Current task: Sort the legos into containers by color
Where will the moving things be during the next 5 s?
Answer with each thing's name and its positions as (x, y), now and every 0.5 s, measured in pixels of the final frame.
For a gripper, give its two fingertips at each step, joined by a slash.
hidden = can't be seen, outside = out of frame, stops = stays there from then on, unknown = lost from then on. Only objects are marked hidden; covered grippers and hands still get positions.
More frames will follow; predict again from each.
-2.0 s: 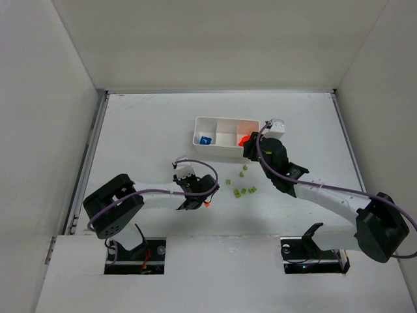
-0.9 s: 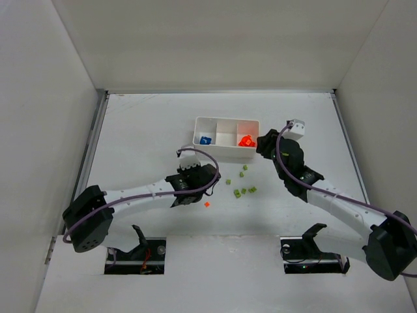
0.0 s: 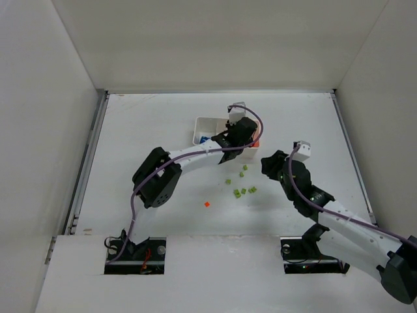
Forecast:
robot's left gripper: (242, 135)/(248, 134) (213, 134)/(225, 132) (167, 157)/(179, 153) (159, 166)/(171, 160) (162, 167)/(174, 162) (184, 170)/(196, 168) (171, 164)/(183, 160) (172, 167)/(184, 163) (172, 166)/(184, 162) (171, 165)/(183, 161) (201, 179)/(213, 179)
robot's right gripper: (262, 159)/(271, 161) (230, 196)/(237, 193) (208, 207)/(215, 201) (204, 205)/(208, 201) (208, 199)/(210, 198) (220, 170)/(224, 169) (208, 206)/(215, 202) (206, 204)/(211, 202) (208, 203)/(211, 201) (214, 201)/(217, 200) (243, 145)/(245, 145)

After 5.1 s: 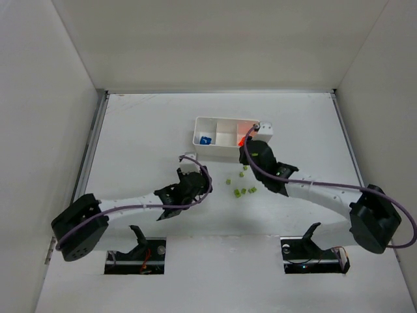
small green lego: (253, 189) (253, 189) (253, 189) hidden hidden hidden hidden hidden (224, 134) stops
robot's left gripper: (198, 178)/(210, 178) (219, 179)/(231, 180) (227, 179)/(235, 181) (226, 170)/(230, 171) (219, 135)/(223, 135) (216, 137)/(225, 137) (209, 172)/(218, 173) (220, 191)/(229, 193) (236, 198)/(245, 199) (238, 194)/(245, 194) (234, 191)/(238, 191)
robot's right gripper: (241, 148)/(243, 148) (245, 132)/(256, 133) (258, 164)/(268, 167) (252, 186)/(263, 188) (252, 188)/(258, 189) (252, 187)/(256, 188) (237, 151)/(241, 151) (223, 133)/(234, 133) (240, 139)/(251, 140) (254, 160)/(264, 162) (255, 171)/(264, 174)

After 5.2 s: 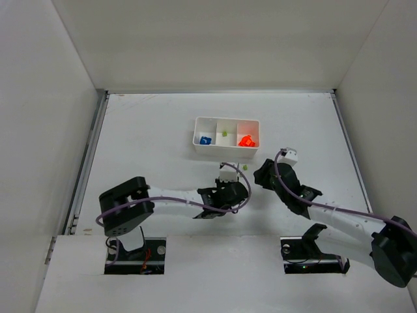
small green lego: hidden hidden (236, 190) (236, 190) (236, 190) (236, 190) hidden hidden hidden (233, 145) hidden
robot's left gripper: (233, 189)/(237, 190) (222, 133)/(226, 133) (218, 135)/(227, 134) (209, 159)/(218, 159) (210, 179)/(219, 179) (222, 188)/(232, 189) (236, 188)/(243, 189) (230, 161)/(234, 161) (221, 134)/(227, 133) (216, 146)/(224, 146) (210, 175)/(218, 175)
robot's right gripper: (254, 173)/(263, 175) (247, 192)/(254, 193) (240, 196)/(248, 196) (243, 190)/(245, 190) (237, 153)/(239, 154) (227, 135)/(234, 136) (254, 165)/(260, 166) (249, 185)/(254, 186) (247, 192)/(253, 192) (248, 191)/(248, 191) (241, 154)/(241, 154)

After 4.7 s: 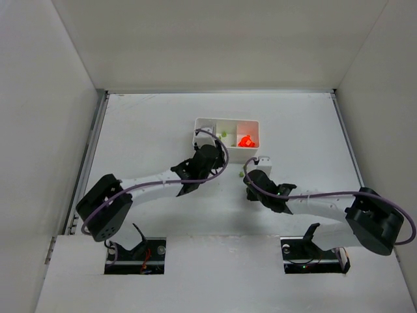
small green lego: (241, 174) (241, 174) (241, 174) hidden hidden hidden hidden hidden (222, 143) stops
robot's left gripper: (214, 153)/(223, 152) (212, 177)/(220, 177) (228, 186)/(236, 186) (241, 177)/(249, 177) (237, 173)/(244, 173) (237, 172)/(240, 172) (223, 138)/(227, 138) (211, 143)/(221, 142) (188, 163)/(198, 161) (168, 167)/(184, 161) (152, 172)/(173, 162)
robot's right gripper: (248, 190)/(249, 190) (236, 143)/(236, 143) (232, 135)/(238, 136) (253, 163)/(259, 164) (254, 167)/(260, 169) (256, 167)/(262, 169) (254, 173)/(260, 174) (243, 172)/(250, 172) (244, 166)/(245, 167) (237, 160)/(238, 160) (224, 133)/(233, 134)

